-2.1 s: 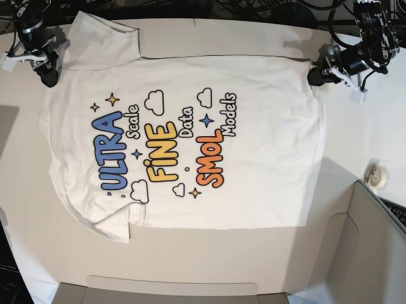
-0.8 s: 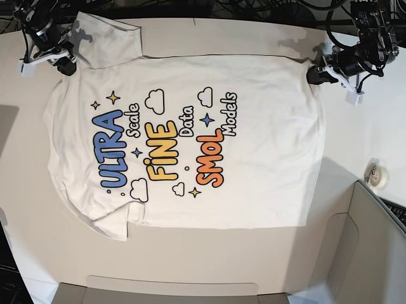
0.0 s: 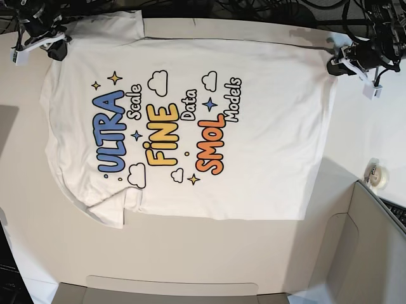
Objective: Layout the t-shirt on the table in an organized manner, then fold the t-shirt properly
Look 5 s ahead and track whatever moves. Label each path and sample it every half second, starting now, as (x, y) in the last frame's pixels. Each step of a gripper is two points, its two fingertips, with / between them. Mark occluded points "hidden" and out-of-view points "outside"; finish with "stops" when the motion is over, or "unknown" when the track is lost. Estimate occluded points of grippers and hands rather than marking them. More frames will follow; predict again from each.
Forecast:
white printed t-shirt: (182, 123) (185, 110) (185, 106) (183, 118) (182, 130) (180, 139) (178, 137) stops
robot's left gripper: (332, 68)/(332, 68) (340, 60)/(339, 60) (340, 59)/(339, 59) (336, 99)/(336, 99) (338, 104)/(337, 104) (337, 110)/(336, 110) (337, 110)/(336, 110) (341, 109)/(332, 111) (341, 110)/(331, 112) (341, 106)/(331, 109) (340, 104)/(330, 106)
robot's right gripper: (65, 54)/(63, 54) (60, 43)/(58, 42) (64, 46)/(63, 46) (57, 93)/(56, 92) (63, 102)/(62, 101) (56, 104)/(55, 103) (63, 101)/(62, 100) (65, 99)/(63, 96) (67, 112)/(60, 104) (77, 72)/(70, 65) (84, 57)/(77, 50)

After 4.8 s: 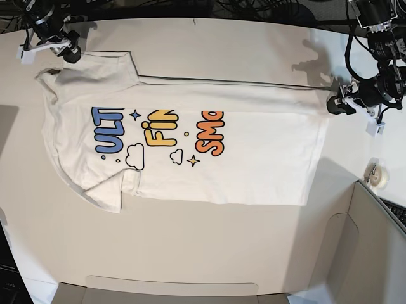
robot's left gripper: (340, 104)/(331, 106) (340, 100)/(330, 102) (340, 100)/(330, 102) (339, 100)/(330, 102) (339, 96)/(330, 98) (339, 96)/(330, 98) (339, 91)/(329, 93) (334, 91)/(325, 93) (331, 91)/(321, 93) stops
robot's right gripper: (81, 59)/(74, 52) (74, 40)/(68, 34) (73, 52)/(70, 45) (78, 58)/(75, 50) (82, 55)/(82, 54) (80, 90)/(80, 89) (114, 125)/(114, 125) (122, 132)/(113, 125) (121, 138)/(116, 132) (76, 108)/(76, 108) (42, 89)/(36, 82)

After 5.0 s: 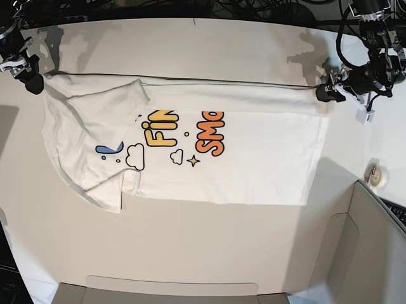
white printed t-shirt: (178, 140) (178, 140) (178, 140) (178, 140) (178, 140) (178, 140) (179, 140) (184, 124) (187, 100) (186, 93) (186, 93)
robot's left gripper: (328, 91)/(319, 93) (323, 91)/(314, 94) (337, 87)/(330, 92) (337, 90)/(330, 94) (337, 90)/(329, 95) (336, 90)/(329, 95) (325, 95)/(322, 96) (335, 77)/(334, 77) (336, 46)/(335, 47) (333, 43)/(332, 44) (353, 42)/(347, 47)
robot's right gripper: (42, 89)/(36, 82) (37, 84)/(29, 75) (46, 79)/(40, 69) (46, 79)/(40, 69) (52, 81)/(48, 72) (63, 94)/(60, 86) (69, 89)/(67, 87) (73, 64)/(72, 63) (70, 39)/(69, 38) (70, 38)/(69, 37) (47, 34)/(41, 28)

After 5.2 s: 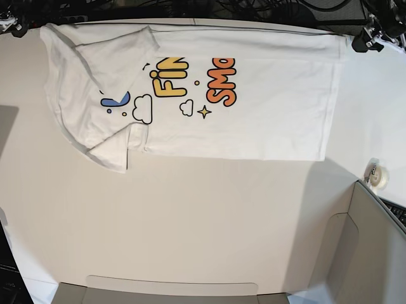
robot's left gripper: (363, 44)/(358, 49) (369, 78)/(360, 81) (364, 85)/(354, 86) (341, 85)/(329, 85) (350, 108)/(339, 107) (349, 114)/(338, 112) (349, 114)/(338, 113) (349, 114)/(338, 113) (349, 114)/(338, 113) (356, 119)/(345, 117) (363, 139)/(358, 145)
robot's right gripper: (25, 35)/(20, 27) (25, 123)/(15, 118) (70, 148)/(53, 145) (71, 142)/(54, 140) (73, 146)/(56, 143) (71, 144)/(54, 141) (71, 144)/(55, 141) (71, 144)/(55, 141) (71, 144)/(55, 141) (71, 144)/(54, 141) (51, 161)/(37, 154)

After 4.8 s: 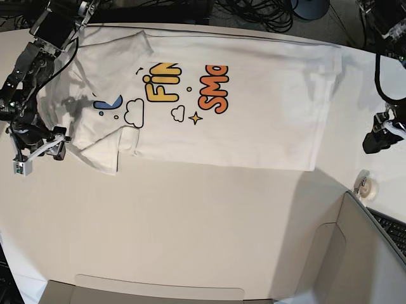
robot's left gripper: (374, 147)/(365, 149) (354, 125)/(350, 131) (354, 123)/(349, 129) (353, 119)/(349, 125) (354, 119)/(349, 125) (353, 115)/(348, 121) (353, 114)/(348, 121) (353, 114)/(348, 121) (353, 115)/(348, 121) (353, 114)/(348, 121) (352, 139)/(348, 146)
robot's right gripper: (62, 153)/(46, 149) (55, 134)/(43, 129) (70, 141)/(58, 136) (73, 142)/(61, 138) (79, 137)/(66, 133) (75, 139)/(62, 135) (67, 143)/(54, 140) (78, 140)/(63, 139) (73, 136)/(58, 136) (79, 141)/(64, 141) (73, 141)/(72, 141)

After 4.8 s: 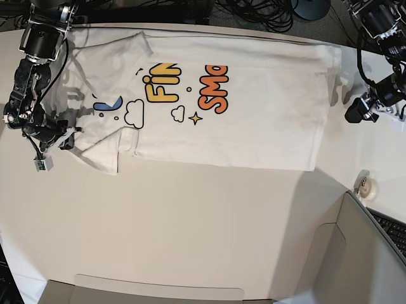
white printed t-shirt: (184, 98) (184, 98) (184, 98) (184, 99) (184, 99) (184, 99) (185, 95) (188, 86) (189, 78) (190, 69) (190, 63)
robot's left gripper: (353, 116)/(348, 122) (324, 145)/(321, 152) (316, 156)/(311, 162) (324, 161)/(319, 167) (315, 160)/(310, 166) (303, 159)/(302, 159) (316, 163)/(316, 164) (333, 142)/(333, 142) (347, 120)/(346, 120) (343, 98)/(343, 98) (343, 90)/(341, 90)
robot's right gripper: (73, 140)/(72, 140) (73, 140)/(72, 140) (74, 140)/(72, 140) (74, 140)/(72, 140) (74, 140)/(72, 140) (78, 141)/(76, 141) (76, 144)/(75, 144) (71, 126)/(70, 127) (62, 98)/(60, 98) (61, 84)/(60, 84) (61, 79)/(59, 79)

